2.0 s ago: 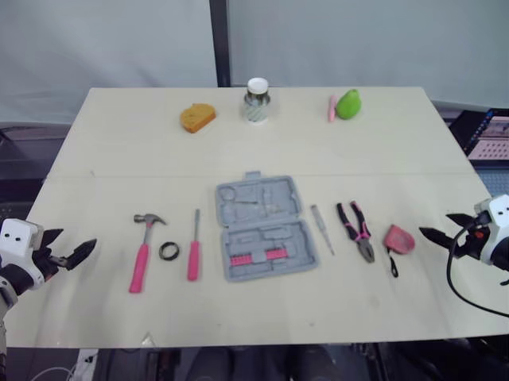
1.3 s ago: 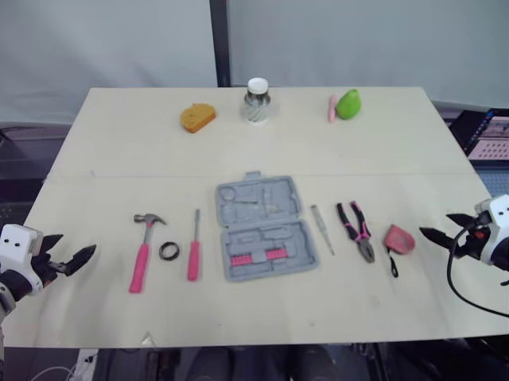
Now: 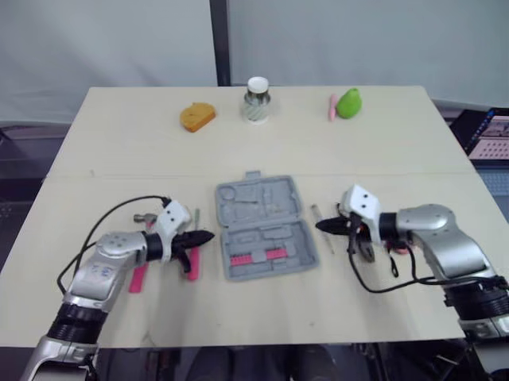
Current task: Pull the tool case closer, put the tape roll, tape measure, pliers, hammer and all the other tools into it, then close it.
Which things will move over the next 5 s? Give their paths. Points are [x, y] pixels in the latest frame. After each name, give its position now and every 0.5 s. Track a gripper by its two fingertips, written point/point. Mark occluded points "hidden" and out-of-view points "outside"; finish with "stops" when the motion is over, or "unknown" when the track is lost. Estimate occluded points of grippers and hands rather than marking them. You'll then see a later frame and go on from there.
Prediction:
gray tool case: [264, 227] [264, 227] [265, 225] [264, 244] [263, 262] [263, 279] [264, 293] [264, 301] [265, 304] stops
left gripper: [215, 235]/[212, 233] [227, 227]/[222, 225] [228, 225]/[224, 223] [226, 241]/[222, 240] [225, 258]/[221, 256] [223, 274]/[219, 271] [222, 287]/[218, 284] [222, 293]/[218, 290] [222, 296]/[218, 292] stops
right gripper: [315, 225]/[318, 223] [312, 219]/[315, 217] [301, 214]/[305, 212] [302, 234]/[305, 232] [302, 254]/[306, 252] [303, 271]/[307, 269] [305, 284]/[309, 281] [305, 293]/[309, 290] [305, 295]/[309, 292] [305, 296]/[309, 293] [311, 295]/[314, 292]

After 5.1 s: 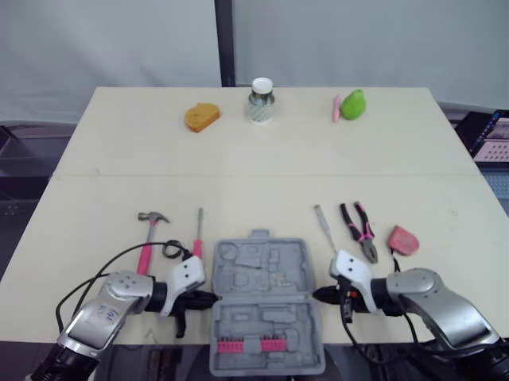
black tape roll: [172, 249] [172, 249] [172, 249] [172, 249] [169, 250] [165, 252] [165, 252] [164, 252] [163, 252] [156, 251] [169, 245]
left gripper: [220, 299]/[216, 296] [162, 283]/[146, 277] [104, 266]/[76, 258] [88, 262]/[55, 253] [119, 261]/[98, 250] [165, 256]/[161, 243] [166, 260]/[163, 246] [168, 263]/[164, 250] [169, 267]/[166, 253] [168, 259]/[165, 252] [180, 254]/[177, 248]
right gripper: [313, 295]/[316, 292] [364, 279]/[375, 272] [415, 262]/[435, 251] [432, 259]/[456, 246] [371, 268]/[385, 242] [271, 278]/[272, 232] [269, 279]/[270, 233] [266, 279]/[269, 235] stops

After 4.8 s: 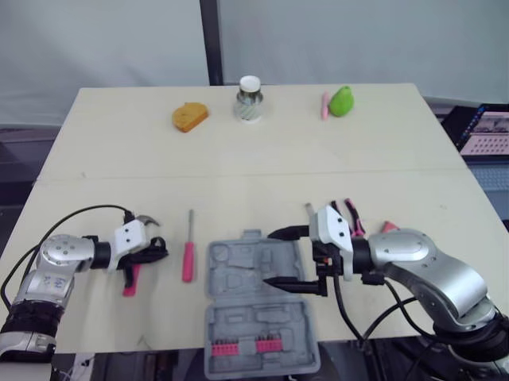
black tape roll: [157, 247] [188, 242] [212, 243] [218, 248] [221, 251] stops
left gripper: [169, 254]/[165, 248] [198, 254]/[196, 248] [216, 257]/[218, 250] [221, 262]/[224, 254] [225, 265]/[227, 256] [225, 266]/[227, 257] [225, 265]/[227, 257] [226, 264]/[228, 256] [225, 264]/[228, 256] [224, 266]/[231, 257] [217, 275]/[230, 247]
right gripper: [263, 280]/[267, 237] [265, 281]/[270, 235] [264, 284]/[274, 239] stops

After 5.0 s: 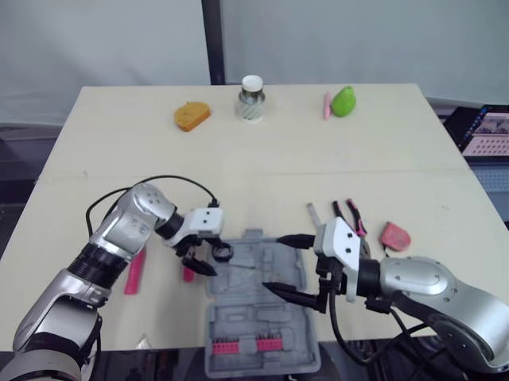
left gripper: [217, 275]/[230, 247] [242, 250]/[239, 229] [235, 248]/[232, 236] [232, 255]/[232, 243] [211, 259]/[208, 246] [165, 257]/[150, 245] [119, 255]/[91, 243] [109, 257]/[78, 245] [102, 255]/[70, 245] [99, 253]/[65, 243] [106, 249]/[73, 237]
right gripper: [262, 283]/[276, 240] [268, 279]/[282, 237] [272, 275]/[285, 232] [271, 277]/[283, 234] [293, 273]/[308, 235] [353, 260]/[374, 235] [413, 248]/[439, 236] [418, 243]/[444, 232] [414, 240]/[440, 228] [413, 242]/[438, 230] [410, 243]/[435, 231]

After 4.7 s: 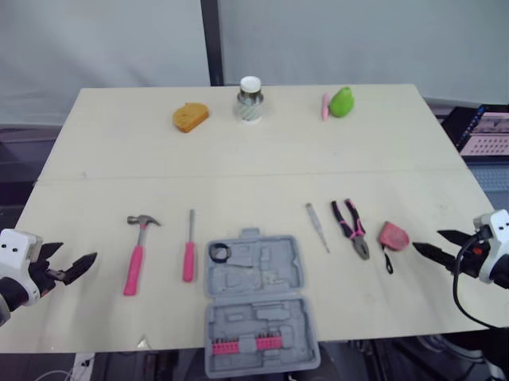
pink tape measure: [394, 237] [394, 237] [394, 237] [395, 238] [398, 240] [397, 239] [397, 239] [398, 239] [397, 246] [396, 254] [397, 265]
left gripper: [98, 252]/[64, 243] [111, 246]/[79, 234] [125, 240]/[95, 225] [184, 245]/[165, 217] [217, 264]/[207, 228] [275, 266]/[274, 221] [283, 269]/[283, 224] [290, 272]/[292, 226] [288, 276]/[291, 230] [284, 280]/[287, 235] [280, 286]/[284, 240]
right gripper: [412, 243]/[437, 231] [409, 243]/[434, 230] [407, 243]/[431, 230] [368, 240]/[391, 223] [353, 248]/[378, 233] [377, 257]/[410, 255] [378, 258]/[401, 257] [379, 259]/[392, 258] [385, 267]/[394, 266] [392, 276]/[399, 274] [395, 289]/[406, 285]

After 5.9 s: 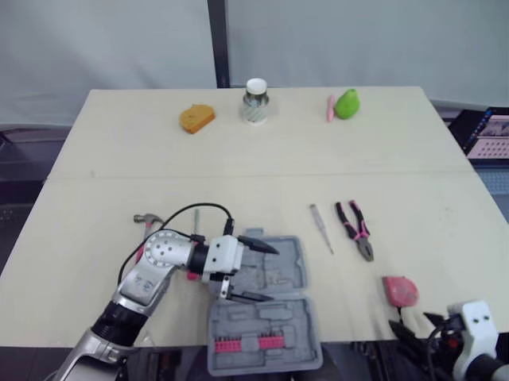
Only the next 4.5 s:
pink tape measure: [400, 292] [400, 292] [401, 293] [401, 293] [401, 293] [400, 294] [372, 267] [305, 250] [301, 243] [292, 241]
left gripper: [274, 299]/[279, 253] [266, 301]/[269, 254] [258, 303]/[258, 254] [255, 304]/[254, 254] [257, 304]/[254, 254] [254, 302]/[253, 252] [245, 287]/[240, 242] [235, 283]/[228, 242] [236, 279]/[224, 238] [236, 276]/[225, 236]
right gripper: [389, 320]/[423, 313] [397, 317]/[412, 296] [404, 314]/[401, 280] [403, 314]/[394, 276] [401, 313]/[394, 276] [399, 311]/[395, 279] [374, 283]/[369, 251] [310, 265]/[306, 242] [305, 256]/[302, 234] [295, 255]/[293, 233]

